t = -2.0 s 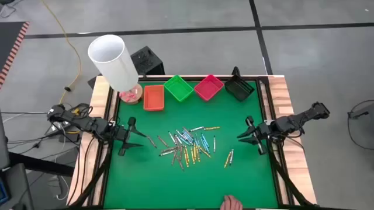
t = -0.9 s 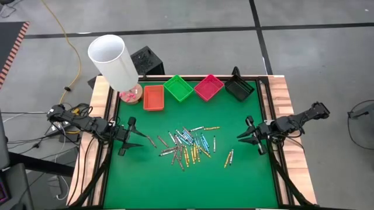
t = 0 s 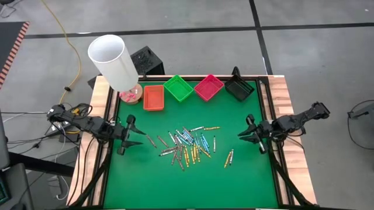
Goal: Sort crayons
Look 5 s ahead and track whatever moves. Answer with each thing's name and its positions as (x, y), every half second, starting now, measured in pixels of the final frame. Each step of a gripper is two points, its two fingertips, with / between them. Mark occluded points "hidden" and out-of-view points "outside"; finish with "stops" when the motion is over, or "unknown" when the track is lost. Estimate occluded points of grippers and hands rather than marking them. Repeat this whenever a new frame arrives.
robot's left gripper: (145, 135)/(143, 143) (137, 125)/(134, 133) (133, 108)/(132, 115) (138, 106)/(138, 111) (139, 102)/(142, 107) (141, 107)/(143, 112) (143, 110)/(145, 115) (143, 112)/(146, 118) (143, 112)/(146, 118) (143, 110)/(145, 115) (146, 110)/(148, 115)
robot's right gripper: (238, 139)/(237, 136) (251, 125)/(250, 121) (246, 108)/(246, 106) (239, 100)/(241, 97) (230, 97)/(232, 94) (241, 97)/(242, 94) (246, 99)/(247, 96) (241, 104)/(242, 101) (241, 102)/(242, 99) (234, 99)/(236, 96) (232, 105)/(234, 102)

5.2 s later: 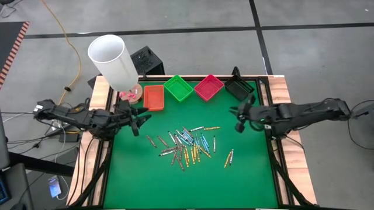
yellow crayon: (212, 128) (212, 128) (212, 128) (212, 128) (212, 125) (224, 101) hidden hidden hidden (237, 89) (238, 89)
robot's left gripper: (149, 109)/(152, 115) (155, 107)/(158, 113) (155, 107)/(158, 112) (155, 106)/(157, 112) (155, 106)/(157, 112) (155, 105)/(157, 111) stops
robot's right gripper: (227, 112)/(228, 109) (214, 121)/(215, 117) (212, 127)/(212, 121) (213, 130)/(213, 125) (213, 128)/(213, 128) (219, 99)/(219, 99) (242, 85)/(242, 85) (241, 90)/(243, 89) (226, 93)/(228, 90) (221, 135)/(220, 131) (225, 153)/(224, 149)

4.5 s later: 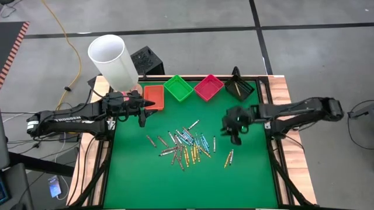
yellow crayon: (227, 160) (227, 160) (227, 160) (233, 161) (238, 163) hidden hidden hidden hidden hidden (236, 95)
white crayon: (231, 157) (231, 157) (231, 157) (240, 159) (248, 160) (256, 161) (265, 162) (268, 163) stops
robot's left gripper: (155, 104)/(157, 110) (155, 103)/(157, 109) (155, 103)/(157, 109) (156, 107)/(158, 113) (157, 109)/(158, 115) (161, 118)/(162, 123) (163, 121)/(164, 126) stops
robot's right gripper: (221, 135)/(220, 131) (225, 153)/(224, 149) (228, 158)/(224, 153) (227, 162)/(222, 157) (219, 156)/(219, 149) (237, 152)/(242, 147) (246, 155)/(251, 151) (249, 157)/(253, 155) (247, 155)/(248, 155) (228, 136)/(228, 136) (227, 102)/(227, 102)

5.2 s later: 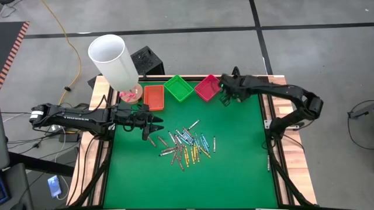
yellow crayon: (236, 95) (239, 90) (241, 88) stops
robot's right gripper: (232, 92)/(232, 92) (236, 81)/(236, 81) (237, 82)/(238, 82) (232, 85)/(236, 82) (206, 102)/(207, 98) (195, 118)/(194, 113) (192, 120)/(192, 115) (190, 125)/(188, 120) (191, 127)/(190, 123) (193, 125)/(192, 121) (195, 127)/(194, 123)

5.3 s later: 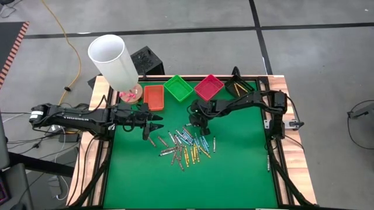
white crayon: (193, 124) (194, 121) hidden hidden hidden hidden (209, 89) stops
robot's right gripper: (195, 125)/(195, 124) (195, 123)/(195, 123) (194, 101)/(194, 101) (208, 82)/(208, 82) (211, 84)/(211, 84) (210, 87)/(211, 87) (208, 87)/(211, 86) (233, 108)/(237, 106) (242, 135)/(246, 133) (262, 157)/(262, 157) (270, 166)/(270, 166)

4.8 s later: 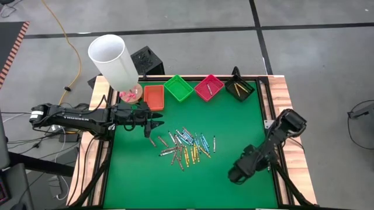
white crayon: (268, 163) hidden hidden hidden (261, 155) hidden hidden (261, 159) hidden hidden hidden
robot's right gripper: (268, 164)/(268, 164) (271, 168)/(271, 168) (272, 169)/(272, 169) (267, 167)/(267, 167) (246, 156)/(246, 156) (253, 148)/(257, 143) (259, 148)/(263, 142) (252, 153)/(254, 147) (254, 161)/(259, 155) (257, 160)/(264, 158) (259, 161)/(266, 160)

